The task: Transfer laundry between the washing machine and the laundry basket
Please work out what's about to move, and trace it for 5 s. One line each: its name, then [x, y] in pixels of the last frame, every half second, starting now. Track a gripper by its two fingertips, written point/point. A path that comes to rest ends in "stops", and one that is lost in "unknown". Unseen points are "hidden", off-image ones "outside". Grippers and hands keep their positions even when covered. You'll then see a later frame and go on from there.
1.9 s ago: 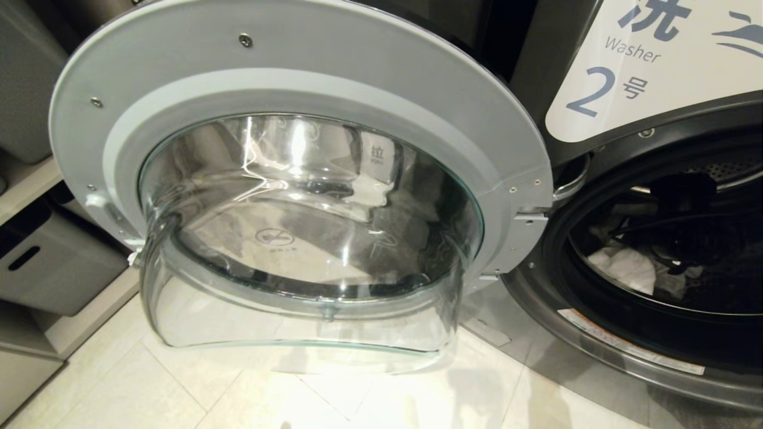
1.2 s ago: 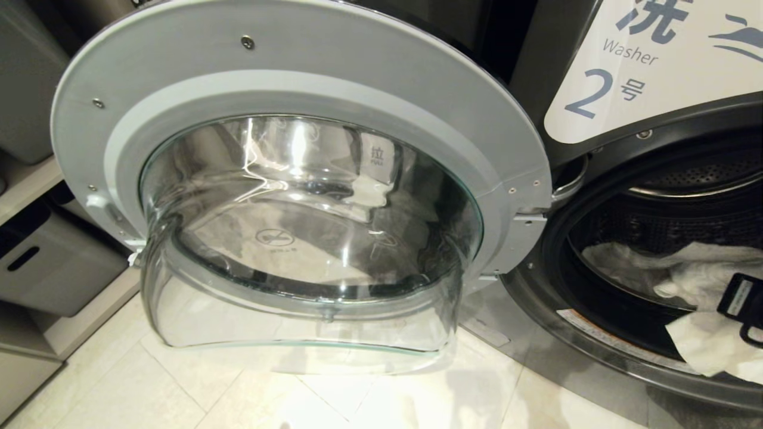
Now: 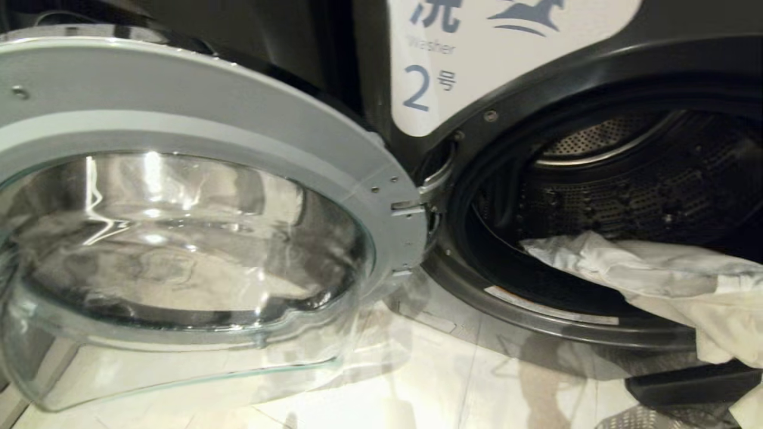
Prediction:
white T-shirt with blue print: [680, 286] [657, 311] [635, 336] [649, 319] [660, 284] [676, 252] [677, 279] [672, 311] [667, 343] [659, 373] [622, 368]
round glass washer door: [167, 220] [100, 304] [33, 388] [20, 403] stops

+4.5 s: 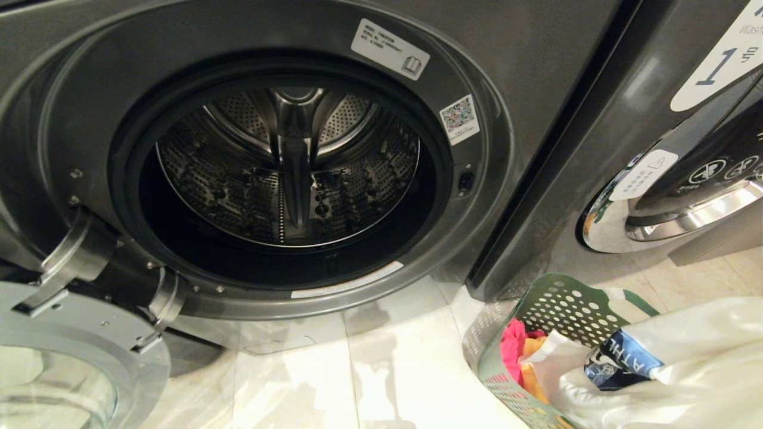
white T-shirt with blue print: [662, 373] [625, 369] [588, 364] [573, 362] [573, 362] [573, 362] [573, 362] [573, 362] [573, 362] [571, 366] [567, 374]
round glass washer door: [21, 399] [21, 399] [21, 399] [21, 399] [21, 399] [21, 399] [21, 399] [21, 399] [21, 399] [23, 392] [30, 382]
robot's right gripper: outside outside [753, 294]/outside [754, 329]/outside outside outside outside outside stops

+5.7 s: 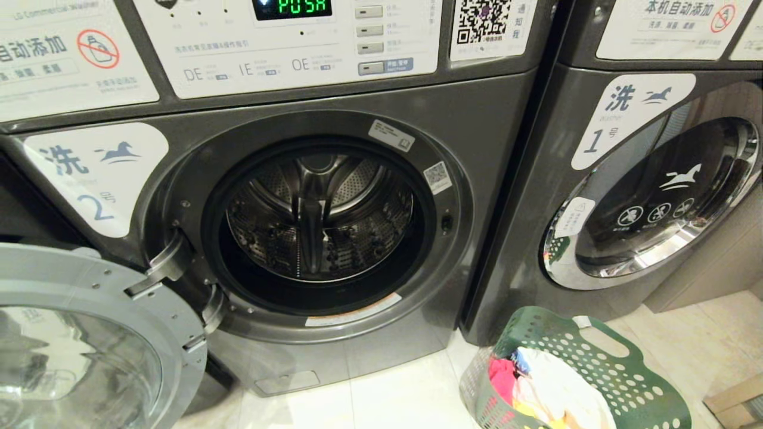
white T-shirt with blue print: [560, 389] [555, 387] [550, 385] [560, 390] [592, 403] [600, 405] stops
round glass washer door: [42, 369] [56, 353] [71, 337] [99, 318] [142, 296] [153, 292] [153, 292] [153, 292] [153, 292] [148, 301] [145, 321]
robot's left gripper: outside outside outside outside outside outside outside [3, 132]/[6, 131] [63, 166]/[65, 166] [84, 196]/[86, 195] [71, 225]/[73, 224]

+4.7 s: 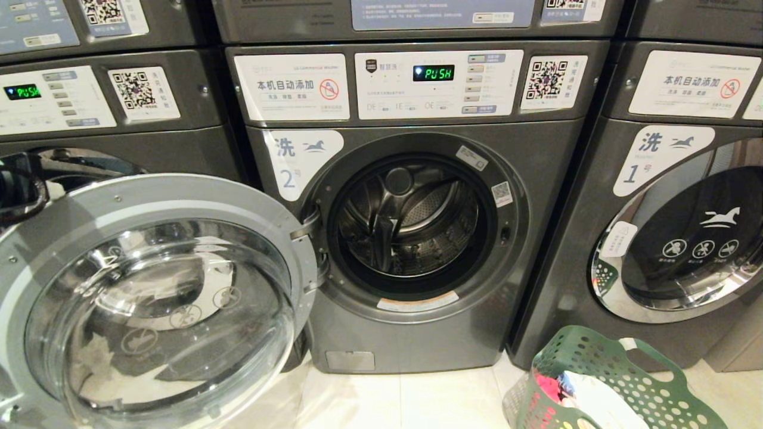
round glass washer door: [143, 311] [146, 329] [143, 327] [145, 309] [151, 296] [146, 303] [197, 329] [288, 318] [392, 294] [422, 271] [424, 248]
robot's left gripper: [81, 210]/[84, 209] [67, 243]/[70, 243] [45, 267]/[48, 266] [42, 156]/[46, 156] [73, 176]/[76, 175] [87, 188]/[89, 187] [96, 246]/[98, 246] [129, 267]/[131, 267] [187, 268]/[189, 268] [107, 286]/[110, 286] outside
robot's right gripper: outside outside outside outside outside outside outside outside outside outside [605, 277]/[607, 277]

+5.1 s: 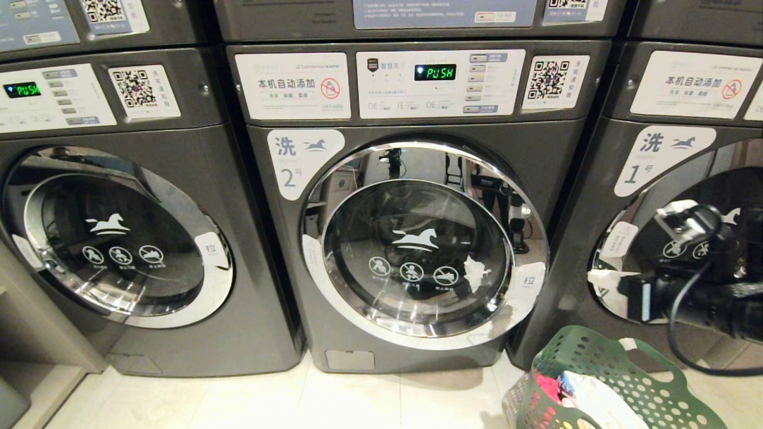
round glass washer door: [424, 245] [424, 246] [420, 235] [417, 231] stops
robot's right gripper: [590, 272]/[592, 271] [537, 267]/[539, 267] [523, 256]/[524, 256] [517, 239]/[518, 239] [516, 235]/[517, 235] [513, 235]/[515, 235] [511, 237]/[512, 236] [511, 232]/[513, 231] [515, 238]/[516, 237] [538, 197]/[540, 197] [545, 94]/[546, 94]

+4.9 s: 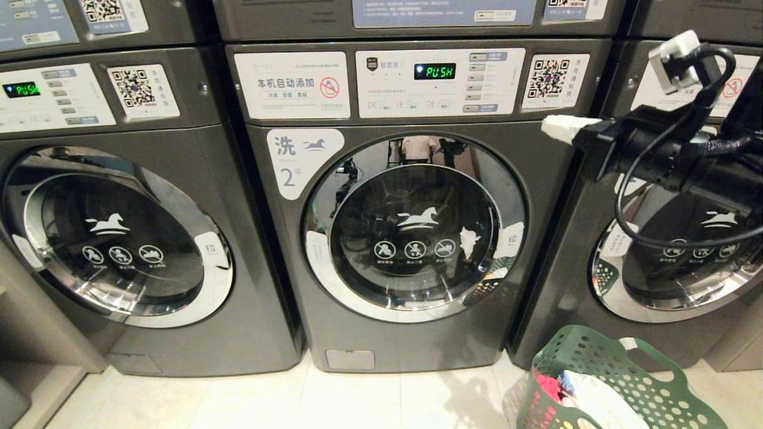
robot's right gripper: [548, 118]/[550, 118] [506, 85]/[508, 85] [481, 76]/[482, 76] [470, 95]/[472, 95] [474, 93]/[475, 93] [477, 87]/[479, 86] [510, 84]/[512, 83] [608, 146]/[610, 145] [692, 170]/[695, 169] [654, 111]/[657, 110] [546, 90]/[548, 89]

